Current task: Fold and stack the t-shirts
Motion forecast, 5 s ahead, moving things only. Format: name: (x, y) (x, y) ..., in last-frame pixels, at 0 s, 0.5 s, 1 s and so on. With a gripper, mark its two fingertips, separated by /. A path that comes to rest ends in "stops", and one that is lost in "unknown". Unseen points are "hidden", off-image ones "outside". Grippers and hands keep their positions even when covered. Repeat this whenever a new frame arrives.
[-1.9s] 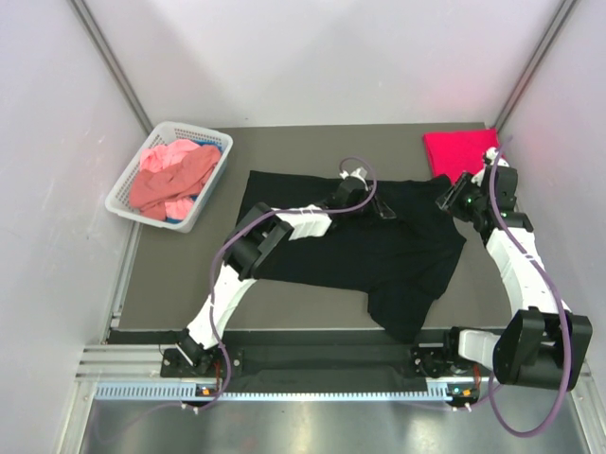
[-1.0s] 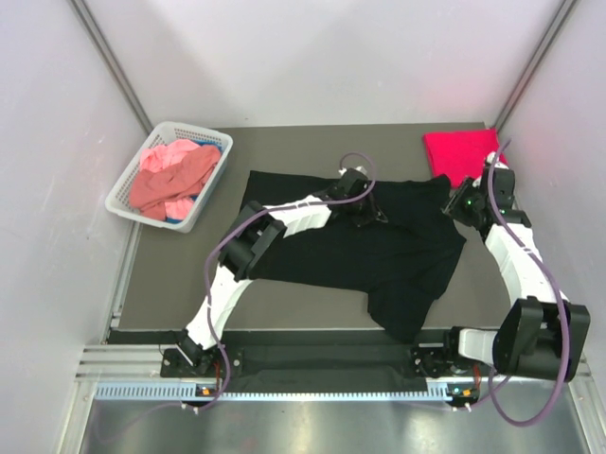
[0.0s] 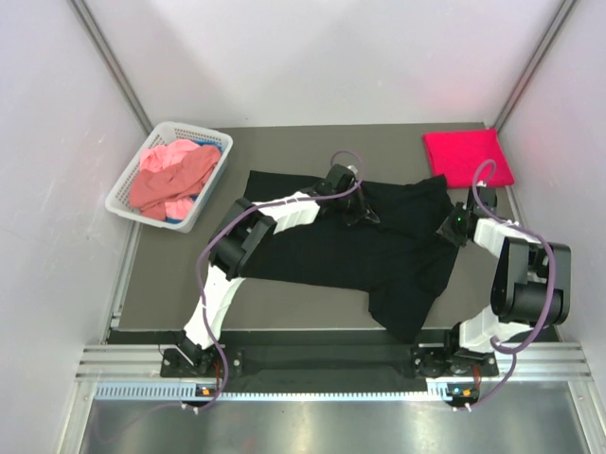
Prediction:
robot's left gripper: (378, 221)/(378, 221) (377, 225)/(377, 225) (377, 224)/(377, 224) (377, 225)/(377, 225) (377, 222)/(377, 222) (373, 223)/(373, 223) (373, 222)/(373, 222) (374, 222)/(374, 222) (373, 221)/(373, 221) (368, 230)/(368, 230) (351, 214)/(355, 213)
robot's right gripper: (438, 233)/(442, 236) (440, 230)/(445, 233) (436, 231)/(441, 234) (437, 233)/(437, 234) (442, 228)/(442, 228) (439, 235)/(442, 237) (432, 233)/(436, 235) (433, 234)/(433, 234) (441, 232)/(442, 232) (437, 252)/(437, 252) (445, 214)/(453, 222)

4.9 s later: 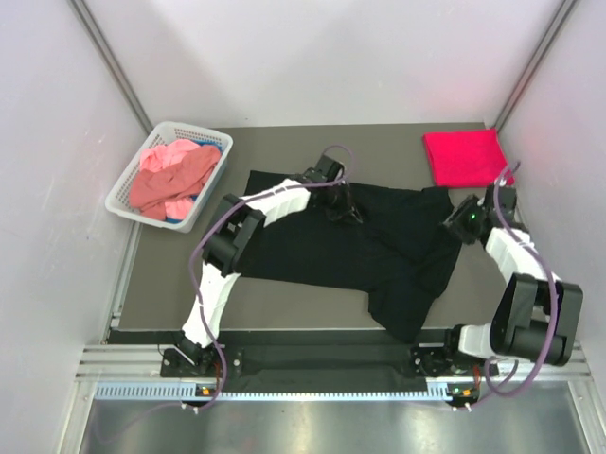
robot's left gripper: (356, 222)/(360, 220) (294, 181)/(297, 179) (288, 181)/(291, 179) (287, 181)/(290, 179) (285, 181)/(291, 178) (276, 177)/(284, 173) (265, 202)/(272, 198) (258, 197)/(265, 193) stops
robot's right gripper: (443, 223)/(451, 230) (445, 194)/(452, 200) (443, 189)/(445, 191) (459, 193)/(459, 193) (461, 192)/(463, 195) (436, 194)/(444, 199) (422, 236)/(430, 241) (431, 245)/(431, 245) (391, 222)/(400, 222) (364, 218)/(372, 217) (370, 225)/(373, 225)

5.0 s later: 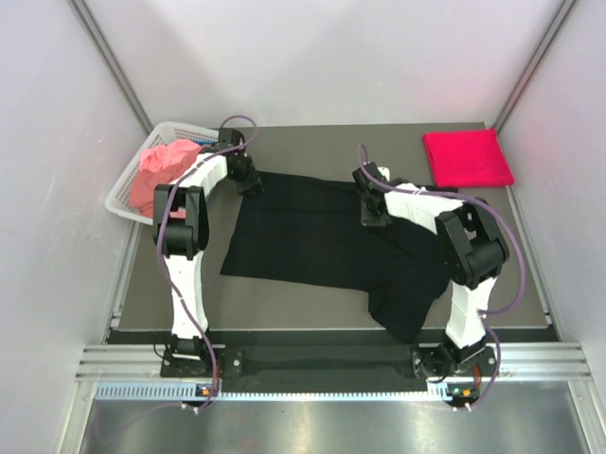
robot's left gripper: (255, 194)/(262, 190) (253, 191)/(260, 188) (252, 191)/(259, 188) (245, 196)/(253, 193) (242, 208)/(249, 205) (244, 206)/(245, 206) (241, 194)/(241, 194) (240, 204)/(243, 203) (242, 208)/(245, 207) (240, 202)/(240, 202) (238, 201)/(244, 199)
robot's right gripper: (371, 225)/(373, 225) (380, 230)/(380, 229) (379, 232)/(379, 232) (378, 232)/(378, 232) (375, 231)/(375, 231) (375, 233)/(375, 233) (379, 234)/(379, 233) (382, 234)/(382, 234) (380, 236)/(381, 235) (383, 239)/(384, 239) (397, 228)/(405, 228)

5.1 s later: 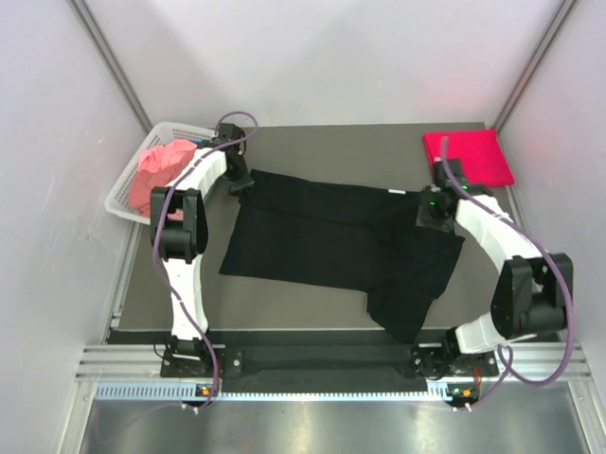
robot's left gripper: (243, 196)/(249, 194) (268, 185)/(274, 182) (267, 190)/(273, 187) (266, 189)/(273, 186) (265, 188)/(271, 185) (262, 186)/(271, 181) (254, 185)/(265, 180) (249, 197)/(259, 191) (247, 201)/(258, 195) (237, 204)/(247, 199) (223, 238)/(233, 232)
robot's right gripper: (420, 227)/(429, 229) (437, 236)/(445, 240) (436, 224)/(450, 232) (438, 214)/(447, 220) (460, 221)/(460, 221) (432, 212)/(442, 216) (368, 296)/(386, 292) (371, 328)/(385, 322) (375, 324)/(389, 320) (388, 321)/(388, 321) (396, 294)/(396, 294)

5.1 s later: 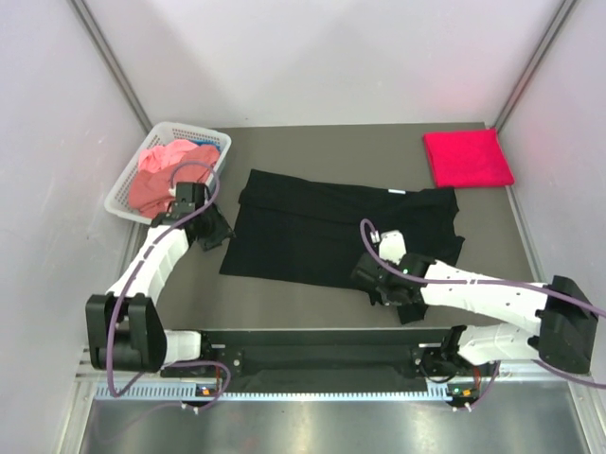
black t-shirt: (349, 242) (349, 240) (348, 240) (348, 240) (348, 240) (349, 235) (350, 227) (352, 222) stops
robot's left gripper: (222, 242)/(233, 235) (221, 267)/(230, 256) (214, 275)/(218, 264) (220, 284)/(224, 273) (221, 274)/(223, 270) (221, 257)/(221, 257) (221, 227)/(221, 227) (231, 207)/(231, 207) (231, 201)/(236, 197) (234, 225)/(242, 221) (239, 227)/(249, 222)
robot's right gripper: (398, 290)/(398, 290) (390, 281)/(391, 281) (384, 282)/(384, 282) (385, 281)/(385, 281) (387, 282)/(388, 282) (404, 262)/(404, 262) (422, 240)/(422, 240) (423, 225)/(424, 225) (421, 217)/(421, 217) (419, 217)/(419, 216) (416, 218)/(416, 218)

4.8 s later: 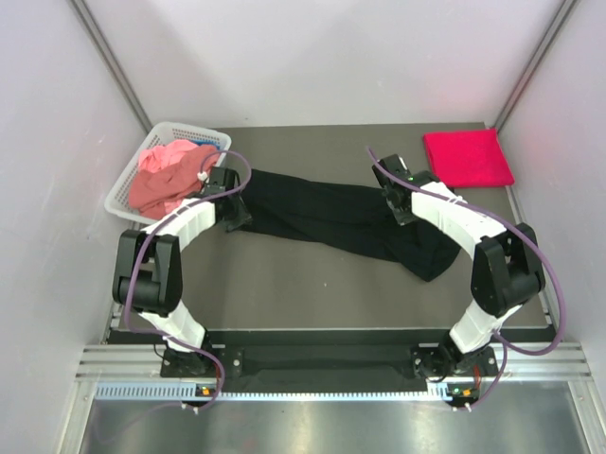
robot's left gripper: (240, 227)/(248, 222) (243, 230)/(245, 229) (238, 237)/(238, 237) (235, 238)/(235, 238) (236, 237)/(236, 237) (238, 233)/(238, 233) (238, 231)/(238, 231) (234, 232)/(234, 232) (223, 239)/(230, 237) (313, 186)/(321, 187) (362, 216)/(370, 217)
robot's right gripper: (416, 217)/(417, 217) (416, 219)/(417, 219) (425, 212)/(425, 212) (421, 203)/(423, 202) (415, 221)/(438, 221) (415, 261)/(437, 268) (412, 260)/(429, 265) (438, 272)/(438, 272) (437, 265)/(448, 271) (436, 237)/(451, 243) (433, 230)/(445, 236)

